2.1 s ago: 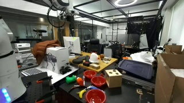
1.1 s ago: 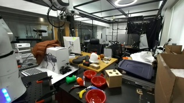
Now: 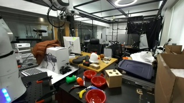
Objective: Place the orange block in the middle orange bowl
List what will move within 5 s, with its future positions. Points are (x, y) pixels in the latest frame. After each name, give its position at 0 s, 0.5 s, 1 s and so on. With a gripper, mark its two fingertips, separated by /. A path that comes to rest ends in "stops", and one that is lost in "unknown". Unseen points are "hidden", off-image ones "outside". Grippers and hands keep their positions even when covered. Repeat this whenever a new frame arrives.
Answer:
gripper: (73, 33)/(72, 33) (76, 34)/(75, 34) (85, 42)/(81, 42) (91, 50)/(85, 50) (92, 52)/(86, 52) (92, 59)/(85, 58) (89, 67)/(82, 66) (86, 70)/(79, 70) (86, 71)/(79, 71) (86, 71)/(78, 69) (88, 69)/(81, 67)

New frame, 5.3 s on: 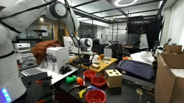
gripper: (88, 69)/(81, 68) (89, 70)/(82, 69) (89, 70)/(82, 69) (89, 70)/(82, 69) (89, 71)/(81, 70) (88, 75)/(81, 74) (86, 80)/(78, 79) (86, 82)/(79, 80) (85, 83)/(78, 81) (83, 84)/(79, 83) (83, 84)/(79, 83)

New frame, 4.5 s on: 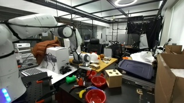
orange block: (81, 82) (81, 82) (82, 80) (84, 78) (85, 78) (84, 83) (80, 86) (79, 87) (79, 86) (89, 80) (99, 74)
gripper: (83, 84)/(79, 83) (83, 84)/(79, 83) (84, 81)/(80, 80) (86, 79)/(82, 78) (88, 80)/(84, 79) (86, 86)/(82, 84) (83, 90)/(80, 87) (81, 89)/(78, 86) (83, 89)/(81, 85) (83, 89)/(82, 86) (102, 78)/(99, 75)

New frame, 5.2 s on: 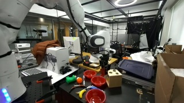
orange block: (103, 71) (95, 71) (95, 71) (96, 70) (96, 71) (97, 73) (98, 74) (98, 76) (98, 78) (98, 79) (98, 80)
gripper: (106, 74)/(103, 72) (98, 73)/(95, 71) (98, 73)/(95, 71) (99, 72)/(96, 70) (98, 73)/(95, 71) (99, 75)/(96, 74) (101, 75)/(99, 73) (101, 78)/(98, 76) (100, 80)/(98, 78) (100, 81)/(97, 79) (100, 81)/(97, 79)

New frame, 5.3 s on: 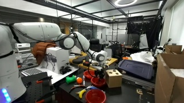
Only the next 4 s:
gripper: (99, 81)/(96, 79) (101, 80)/(95, 77) (100, 77)/(95, 74) (100, 73)/(94, 71) (98, 71)/(92, 70) (98, 71)/(91, 69) (93, 70)/(85, 69) (84, 70)/(77, 68) (73, 70)/(66, 68)

